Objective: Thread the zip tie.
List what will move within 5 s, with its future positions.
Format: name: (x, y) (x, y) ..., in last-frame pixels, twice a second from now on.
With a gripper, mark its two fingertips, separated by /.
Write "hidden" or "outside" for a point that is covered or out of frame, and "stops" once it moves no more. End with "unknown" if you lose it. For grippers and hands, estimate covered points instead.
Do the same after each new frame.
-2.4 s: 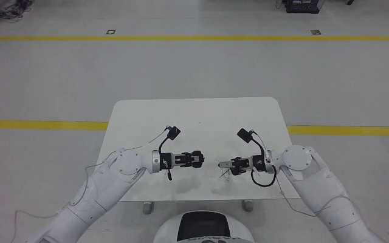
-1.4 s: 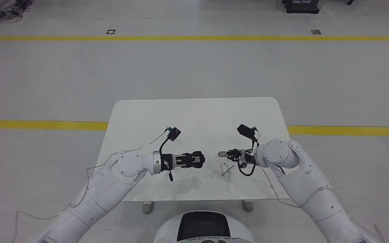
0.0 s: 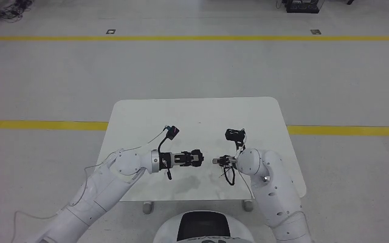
robot's right gripper: (212, 161)/(242, 165) (212, 162)/(243, 166) (212, 161)/(244, 163) (212, 163)/(243, 166) (212, 163)/(243, 165) (212, 162)/(243, 163) (212, 162)/(244, 163) (212, 162)/(244, 163) (212, 162)/(244, 163) (206, 167)/(237, 170) (207, 168)/(237, 171)

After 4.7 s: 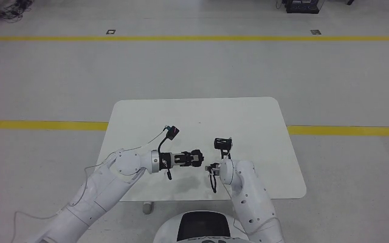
robot's right gripper: (205, 168)/(235, 171) (205, 167)/(235, 171) (205, 169)/(235, 172) (205, 168)/(235, 171) (209, 165)/(238, 169) (213, 167)/(233, 170) (217, 170)/(231, 172) (219, 169)/(232, 171) (220, 167)/(233, 169) (224, 168)/(237, 171) (225, 170)/(238, 173)

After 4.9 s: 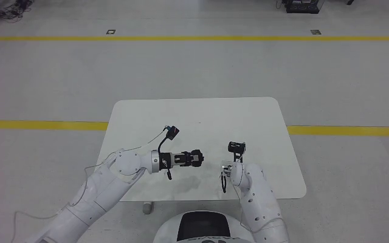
robot's right gripper: (225, 170)/(238, 173) (225, 170)/(239, 172) (230, 172)/(236, 173) (232, 173)/(233, 173) (227, 173)/(239, 175) (227, 173)/(236, 173) (232, 172)/(233, 172) (236, 171)/(236, 171) (233, 167)/(233, 167) (224, 167)/(240, 168) (227, 170)/(240, 171)

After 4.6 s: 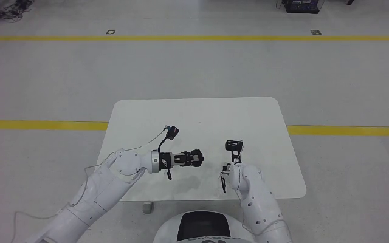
black zip tie: (227, 171) (228, 171) (229, 172) (229, 172) (229, 172) (230, 173) (230, 173) (232, 170) (237, 158) (237, 151) (234, 143)
robot's right gripper: (224, 167)/(239, 168) (228, 171)/(240, 172) (229, 174)/(238, 175) (234, 174)/(234, 174) (229, 174)/(240, 175) (228, 174)/(239, 175) (234, 174)/(234, 174) (234, 172)/(234, 172) (241, 160)/(241, 160) (236, 153)/(237, 153) (230, 133)/(230, 133)

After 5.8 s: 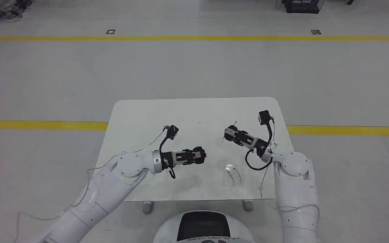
black zip tie: (229, 131) (239, 134) (243, 130) (239, 126) (236, 121) (240, 117) (231, 129) (226, 133) (222, 135) (218, 136) (216, 135)
robot's left gripper: (205, 154)/(205, 154) (212, 152)/(212, 152) (210, 148)/(210, 148) (210, 148)/(210, 148) (210, 148)/(210, 148) (210, 148)/(210, 148) (209, 159)/(209, 159) (207, 160)/(207, 160) (212, 157)/(212, 157) (213, 154)/(213, 154) (213, 153)/(212, 152)
robot's right gripper: (225, 130)/(225, 130) (240, 131)/(240, 131) (240, 130)/(240, 130) (236, 125)/(235, 125) (232, 120)/(232, 120) (236, 117)/(236, 117) (227, 130)/(227, 130) (221, 136)/(221, 136) (216, 138)/(216, 138) (214, 137)/(214, 137) (212, 136)/(212, 136)

